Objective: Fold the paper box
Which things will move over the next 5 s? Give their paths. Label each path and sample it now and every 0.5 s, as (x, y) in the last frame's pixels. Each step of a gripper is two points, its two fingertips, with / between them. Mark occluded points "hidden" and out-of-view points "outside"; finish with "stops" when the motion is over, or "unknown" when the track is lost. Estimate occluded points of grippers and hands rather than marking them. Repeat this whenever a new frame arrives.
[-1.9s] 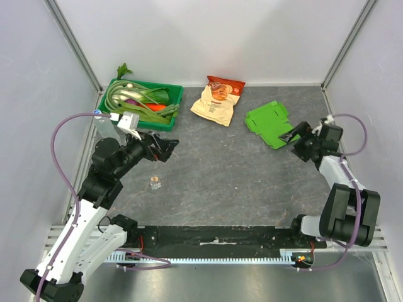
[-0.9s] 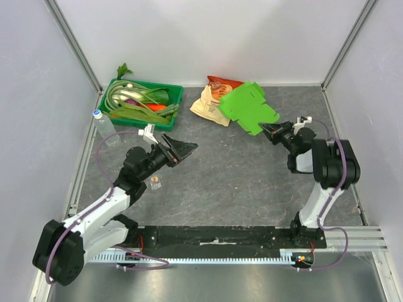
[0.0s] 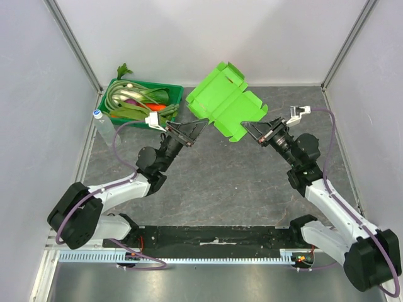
green paper box: (226, 102) (226, 102) (227, 105) (220, 110) (210, 129) (211, 163) (214, 183) (212, 171) (210, 159) (208, 176) (206, 186)
robot's left gripper: (206, 120)/(207, 119) (199, 126)/(200, 125) (201, 120)/(201, 120) (200, 126)/(200, 126) (179, 128)/(179, 128) (186, 162)/(186, 162) (189, 171)/(189, 171) (168, 148)/(176, 156) (200, 128)/(204, 131) (196, 120)/(198, 125) (203, 149)/(201, 154)
robot's right gripper: (242, 123)/(242, 123) (244, 124)/(244, 124) (246, 126)/(246, 126) (241, 132)/(244, 135) (256, 123)/(277, 119) (217, 134)/(220, 117) (215, 167)/(213, 163) (218, 159)/(218, 159) (218, 148)/(218, 148) (215, 163)/(215, 163) (210, 173)/(210, 173)

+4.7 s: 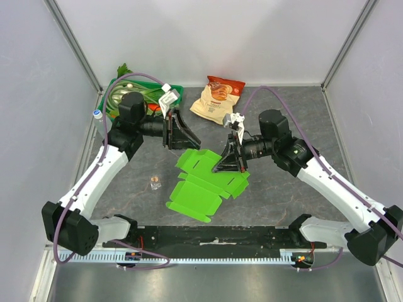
green paper box: (207, 184) (206, 188) (204, 187) (205, 181) (209, 176) (207, 175) (207, 175) (210, 180) (212, 182) (213, 178) (219, 182)
robot's left gripper: (201, 143)/(200, 147) (204, 153)/(201, 158) (206, 158)/(206, 158) (185, 132)/(189, 139) (181, 158)/(181, 161) (188, 166)/(187, 168) (193, 170)/(193, 170) (182, 159)/(184, 171) (192, 144)/(193, 147) (183, 143)/(189, 147) (194, 155)/(201, 158)
robot's right gripper: (212, 169)/(212, 169) (209, 174)/(209, 174) (208, 175)/(208, 175) (208, 168)/(208, 168) (215, 162)/(215, 162) (214, 161)/(214, 161) (214, 161)/(214, 161) (217, 166)/(217, 166) (217, 170)/(217, 170) (217, 163)/(217, 163) (218, 171)/(218, 171)

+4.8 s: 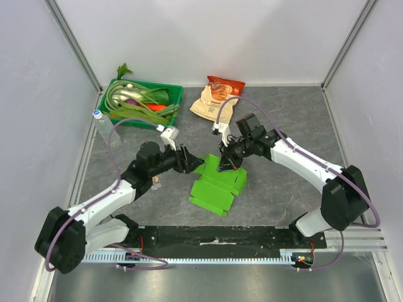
green paper box: (219, 183) (220, 179) (221, 176) (222, 169) (220, 166) (218, 167) stops
robot's left gripper: (194, 156)/(202, 159) (193, 157)/(201, 160) (199, 161)/(199, 161) (197, 157)/(197, 157) (196, 153)/(196, 153) stops
robot's right gripper: (218, 170)/(218, 170) (219, 171)/(219, 171) (219, 163)/(227, 157) (220, 136)/(239, 142) (223, 132)/(228, 145) (219, 133)/(221, 144) (221, 137)/(223, 150) (219, 140)/(220, 147) (218, 144)/(219, 149) (218, 145)/(219, 151) (217, 147)/(217, 147)

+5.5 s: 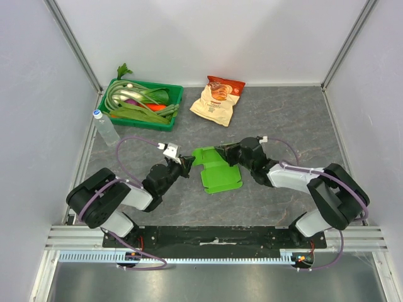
robot's left gripper: (194, 156)/(194, 156) (194, 159)/(198, 160) (193, 164)/(200, 166) (190, 161)/(194, 161) (197, 166)/(201, 167) (197, 166)/(201, 167) (189, 159)/(192, 159) (192, 158)/(197, 158) (200, 163)/(203, 163) (200, 169)/(204, 171) (203, 169)/(208, 171)
robot's right gripper: (216, 147)/(216, 147) (216, 150)/(216, 150) (218, 154)/(218, 154) stops

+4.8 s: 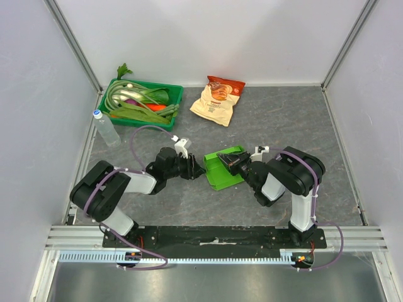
robot's left gripper: (201, 170)/(205, 171) (207, 167)/(212, 168) (198, 170)/(204, 171) (204, 163)/(209, 165) (205, 160)/(211, 162) (206, 158)/(206, 158) (207, 156)/(207, 157) (199, 166)/(204, 169) (203, 161)/(209, 163) (206, 155)/(206, 155) (205, 154)/(205, 154)
robot's right gripper: (218, 156)/(218, 156) (218, 156)/(218, 156) (218, 156)/(218, 156) (218, 156)/(218, 156) (217, 157)/(217, 157) (216, 161)/(216, 161) (216, 162)/(216, 162) (217, 163)/(217, 163) (217, 163)/(217, 163) (216, 162)/(216, 162) (219, 169)/(219, 169)

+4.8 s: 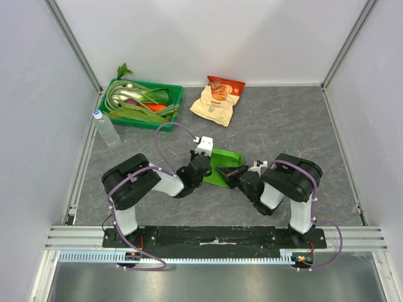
robot's left gripper: (204, 151)/(204, 151) (204, 157)/(206, 158) (197, 160)/(205, 163) (198, 160)/(203, 162) (198, 160)/(203, 162) (197, 162)/(202, 163) (200, 162)/(205, 164) (200, 161)/(205, 164) (203, 160)/(207, 162) (204, 155)/(204, 155) (203, 151)/(203, 151)
robot's right gripper: (217, 168)/(217, 168) (216, 154)/(219, 161) (214, 154)/(220, 163) (213, 156)/(216, 165) (215, 151)/(217, 158) (219, 153)/(219, 155) (219, 152)/(219, 152) (219, 153)/(219, 153) (218, 153)/(218, 153) (217, 151)/(217, 151) (215, 151)/(215, 151)

